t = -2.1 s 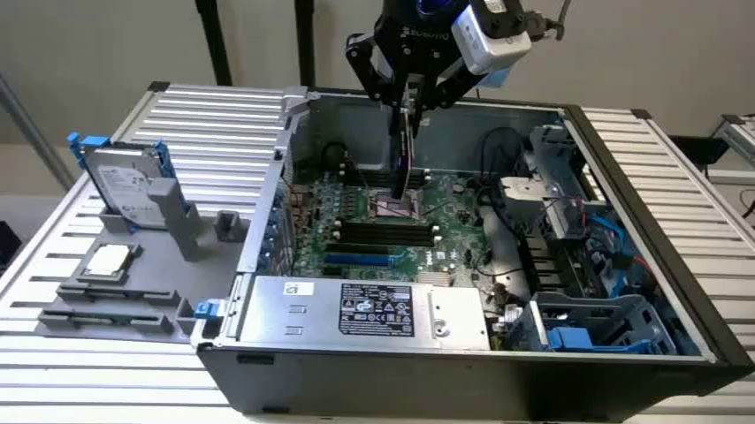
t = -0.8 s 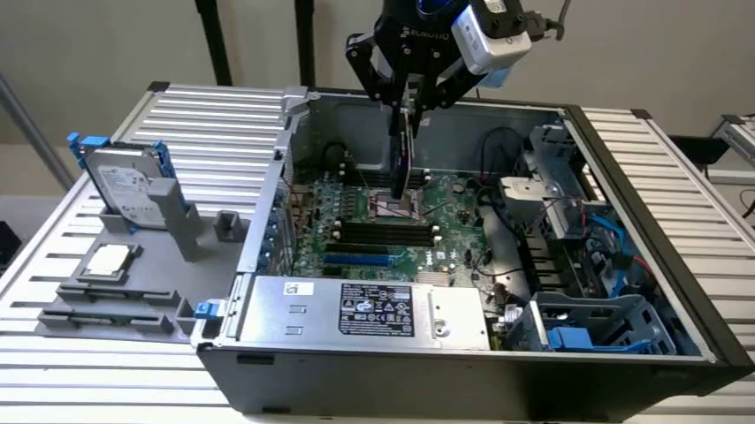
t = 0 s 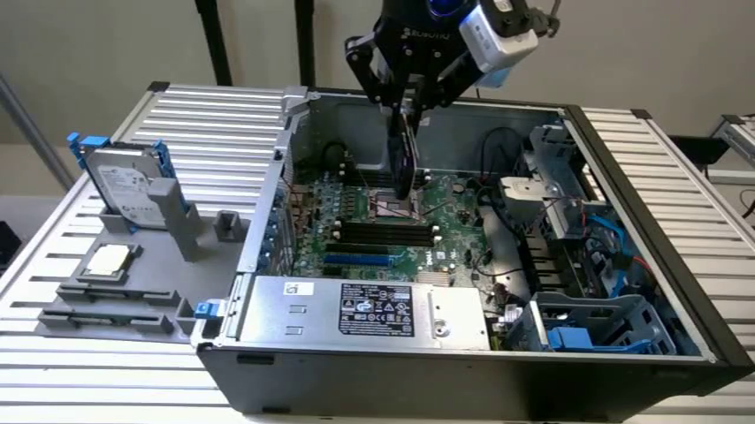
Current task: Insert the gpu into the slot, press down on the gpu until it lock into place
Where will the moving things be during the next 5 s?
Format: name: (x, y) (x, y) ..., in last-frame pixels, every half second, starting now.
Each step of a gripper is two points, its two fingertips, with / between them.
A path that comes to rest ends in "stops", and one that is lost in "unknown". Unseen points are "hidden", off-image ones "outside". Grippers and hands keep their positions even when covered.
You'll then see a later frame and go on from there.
gripper: (407, 130)/(392, 129) (406, 130)/(391, 130) (404, 130)/(391, 131) (403, 130)/(390, 132) (402, 131)/(390, 134) (401, 132)/(389, 135) (401, 133)/(389, 137) (400, 134)/(390, 139) (400, 136)/(390, 141) stops

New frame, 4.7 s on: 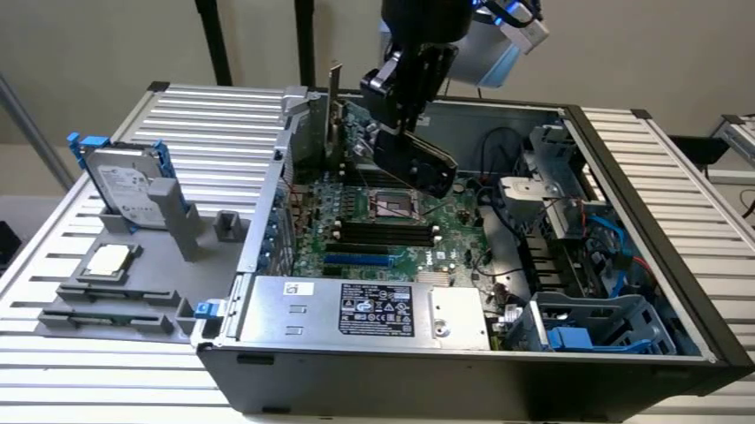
graphics card: (390, 147) (390, 151) (390, 154) (390, 157) (389, 161) (389, 164) (388, 170) (387, 180) (382, 188) (377, 196) (370, 202)
gripper: (399, 138)/(391, 144) (398, 139)/(392, 146) (398, 141)/(392, 148) (398, 144)/(393, 152) (397, 148)/(394, 156) (397, 152)/(395, 161) (396, 158)/(395, 167) (395, 169)/(394, 178) (392, 179)/(392, 189) (385, 184)/(384, 194) (376, 189)/(375, 199)

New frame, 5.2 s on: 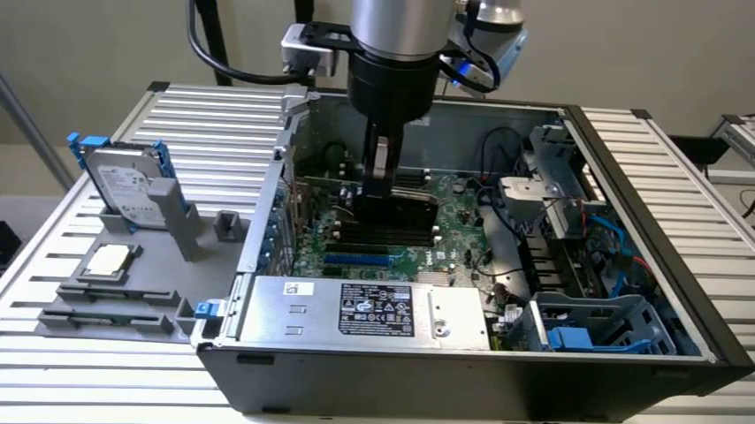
graphics card: (367, 205) (365, 209) (364, 214) (363, 218) (363, 222) (362, 226) (361, 228) stops
gripper: (374, 192)/(373, 202) (373, 197)/(372, 207) (372, 202)/(371, 212) (371, 207)/(370, 217) (370, 212)/(369, 222) (368, 217)/(367, 227) stops

